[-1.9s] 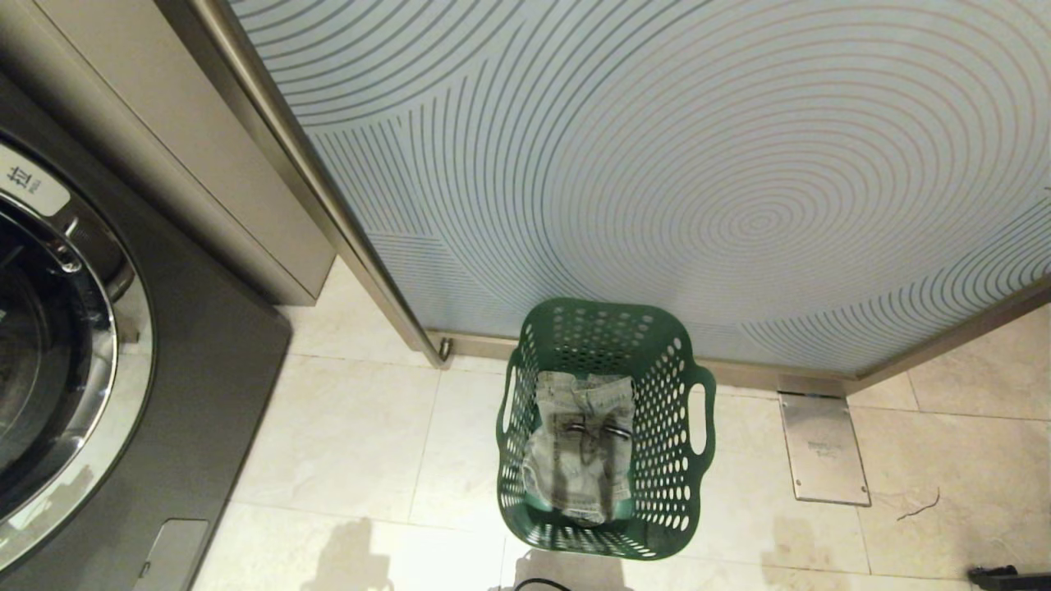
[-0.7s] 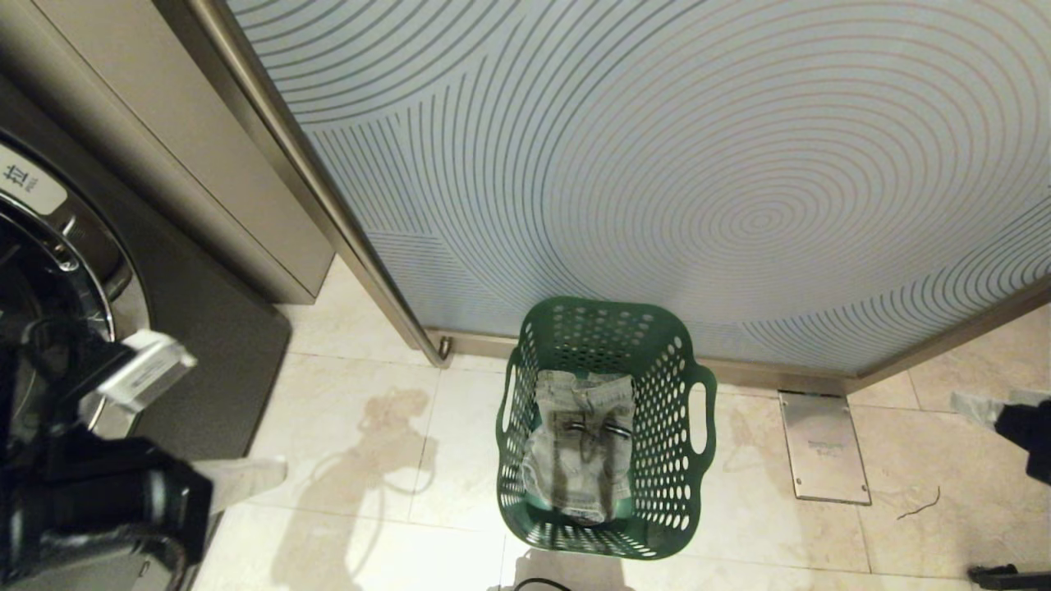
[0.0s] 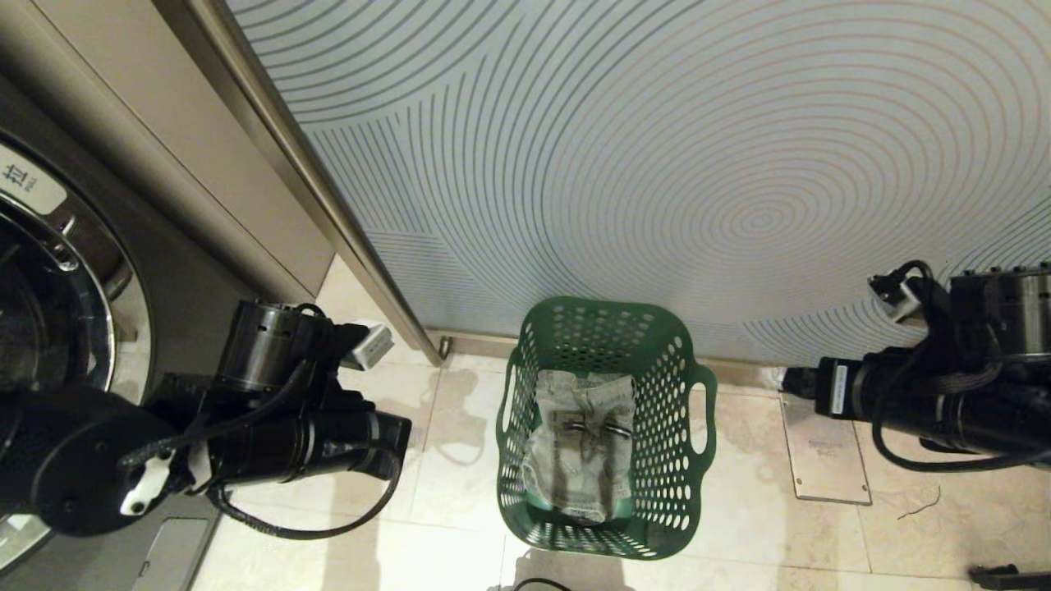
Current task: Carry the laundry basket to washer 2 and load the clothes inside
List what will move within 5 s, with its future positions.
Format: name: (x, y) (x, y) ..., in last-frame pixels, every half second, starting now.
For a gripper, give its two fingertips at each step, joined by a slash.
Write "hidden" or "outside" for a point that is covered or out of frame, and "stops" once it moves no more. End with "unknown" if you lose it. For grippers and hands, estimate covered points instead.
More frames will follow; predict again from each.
robot's left gripper: (409, 428)/(425, 433) (437, 420)/(487, 436) (445, 418)/(510, 439) (454, 429)/(526, 450) (487, 429)/(558, 445) (517, 427)/(582, 440) (513, 408)/(580, 423) (492, 406)/(556, 418) (494, 410)/(555, 421) (507, 410)/(565, 423) (513, 412)/(571, 427)
robot's right gripper: (763, 370)/(832, 379) (702, 377)/(767, 382) (685, 400)/(750, 405) (676, 406)/(740, 414) (673, 420)/(738, 427) (673, 425)/(739, 431) (674, 422)/(740, 428) (674, 420)/(740, 426) (674, 416)/(739, 423) (670, 401)/(735, 408) (643, 392)/(702, 398)

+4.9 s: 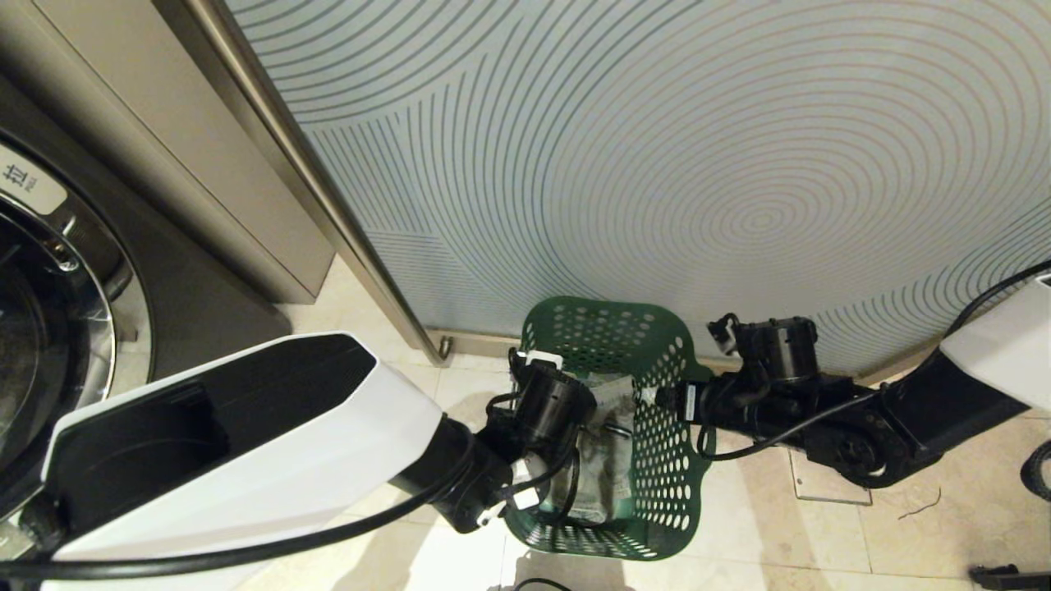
green laundry basket: (604, 428) (604, 432) (605, 432) (605, 432) (606, 432) (607, 432) (608, 433) (609, 442) (611, 450) stops
grey-green garment: (580, 447) (580, 448) (580, 449) (580, 449) (580, 450) (581, 450) (582, 450) (586, 455) (588, 461) (591, 465) (594, 469)
robot's left gripper: (513, 413)/(571, 427) (517, 412)/(575, 427) (524, 415)/(582, 431) (527, 411)/(584, 425) (528, 408)/(586, 422) (531, 408)/(588, 421) (537, 407)/(580, 416) (557, 411)/(562, 413) (562, 406)/(568, 407) (565, 405)/(571, 406) (549, 432)/(555, 432)
robot's right gripper: (647, 390)/(707, 396) (624, 401)/(681, 407) (621, 411)/(677, 416) (622, 416)/(679, 421) (627, 416)/(684, 422) (632, 421)/(690, 427) (640, 420)/(683, 425) (659, 421)/(667, 422) (658, 422)/(666, 422) (659, 410)/(667, 410) (658, 403)/(667, 403)

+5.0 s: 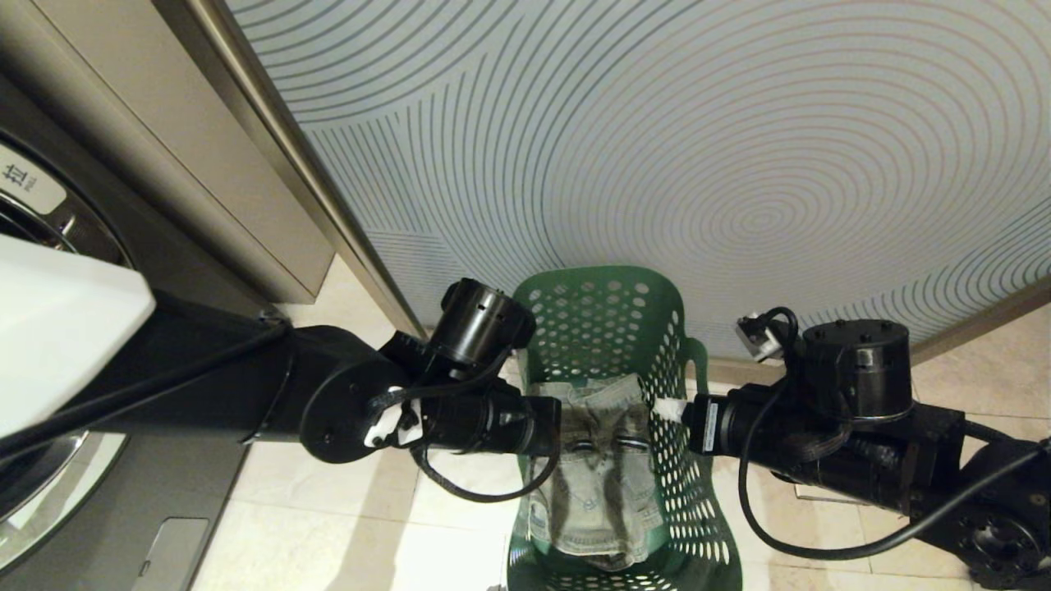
green laundry basket: (616, 451) (622, 448) (621, 448) (625, 450) (626, 462) (624, 473) (625, 479) (625, 484) stops
grey-green garment: (594, 469) (601, 465) (597, 468) (602, 469) (606, 484) (607, 495) (608, 503) (607, 508) stops
robot's right gripper: (658, 403)/(667, 403) (661, 388)/(670, 389) (663, 388)/(672, 389) (665, 381)/(674, 382) (665, 379)/(674, 380) (663, 377)/(673, 378) (663, 378)/(673, 379) (661, 387)/(670, 387) stops

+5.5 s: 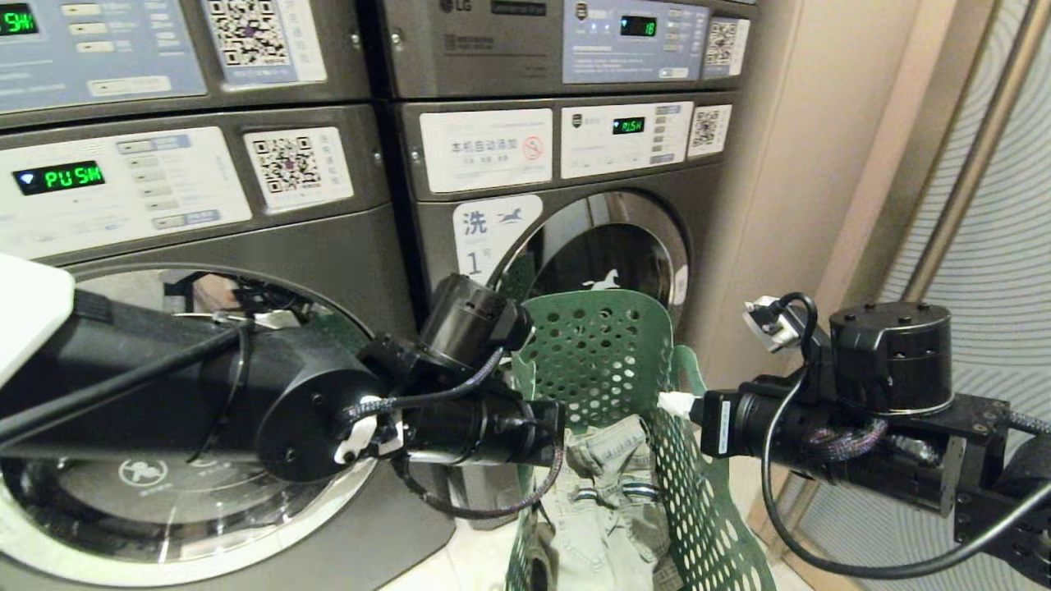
green laundry basket: (624, 492) (623, 492) (623, 492) (623, 493) (626, 497) (628, 500) (635, 500) (655, 498) (674, 494) (688, 489) (692, 477)
grey-green garment: (604, 517) (604, 517) (603, 517) (603, 518) (606, 523) (609, 527) (613, 526) (629, 523) (644, 520) (657, 517) (661, 507)
robot's left gripper: (553, 435)/(560, 435) (553, 434)/(559, 434) (552, 434)/(559, 434) (553, 434)/(560, 435) (552, 440)/(559, 440) (555, 438)/(562, 439) (558, 442)/(565, 443) (583, 443)/(589, 444) (616, 448)/(623, 449) (632, 445)/(638, 446) (643, 440)/(649, 441)
robot's right gripper: (664, 395)/(673, 394) (663, 394)/(673, 393) (665, 398)/(675, 397) (666, 399)/(675, 398) (667, 400)/(677, 399) (668, 399)/(677, 398) (672, 399)/(682, 398) (692, 401)/(703, 400) (715, 412)/(725, 412) (722, 405)/(733, 405) (724, 412)/(735, 412)

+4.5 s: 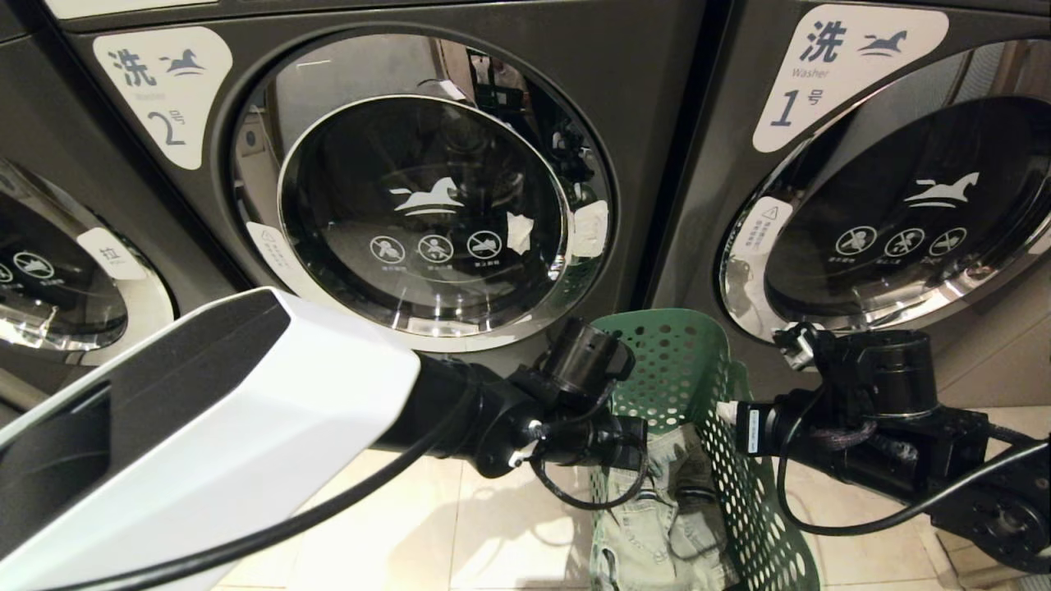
green laundry basket: (688, 489) (691, 478) (693, 460) (679, 427) (677, 428) (678, 430) (680, 432) (681, 432) stops
grey-green garment: (657, 517) (660, 508) (665, 493) (650, 437) (643, 438) stops
robot's left gripper: (631, 445)/(637, 446) (642, 440)/(648, 441) (648, 436)/(654, 437) (639, 423)/(645, 424) (636, 422)/(642, 423) (638, 422)/(643, 422) (639, 422)/(645, 423) (641, 423)/(646, 424) (621, 419)/(660, 423) (590, 417)/(650, 425) (564, 413)/(627, 422)
robot's right gripper: (722, 405)/(733, 405) (724, 412)/(734, 412) (726, 410)/(736, 411) (714, 386)/(723, 386) (711, 393)/(720, 393) (714, 398)/(724, 398) (715, 400)/(725, 400) (715, 398)/(725, 398) (704, 402)/(742, 401) (706, 409)/(764, 405) (726, 421)/(796, 416)

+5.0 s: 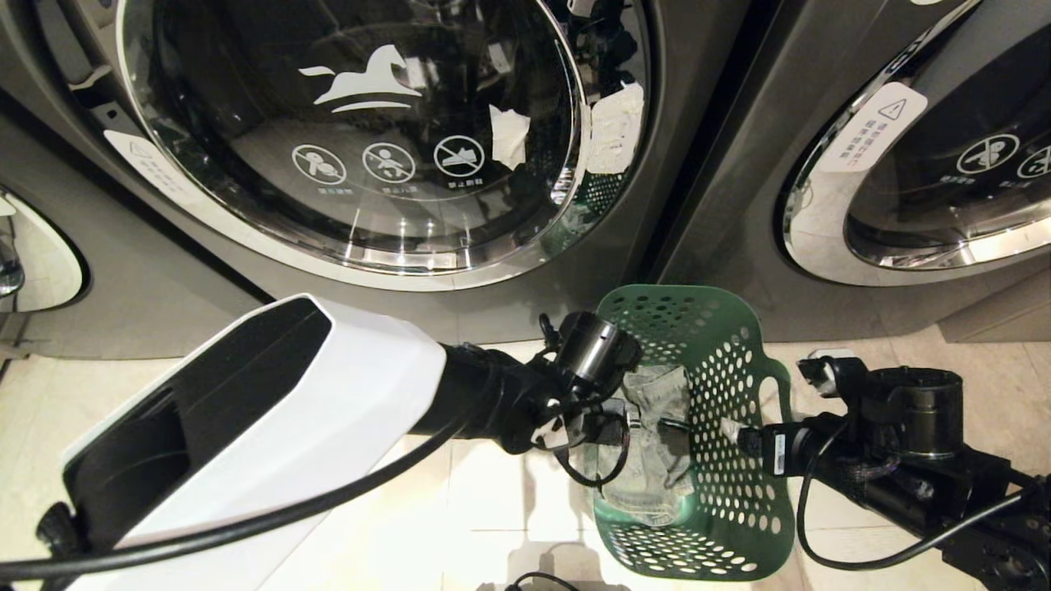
robot's left gripper: (564, 413)/(627, 422) (548, 395)/(617, 403) (538, 382)/(582, 385) (481, 367)/(484, 367) (318, 397)/(322, 397) (162, 435)/(166, 434) (43, 552)/(48, 551) outside outside stops
robot's right gripper: (726, 421)/(796, 416) (745, 403)/(823, 400) (772, 403)/(821, 397) (829, 397)/(833, 396) (943, 440)/(947, 440) (1044, 463)/(1049, 463) outside outside outside outside outside

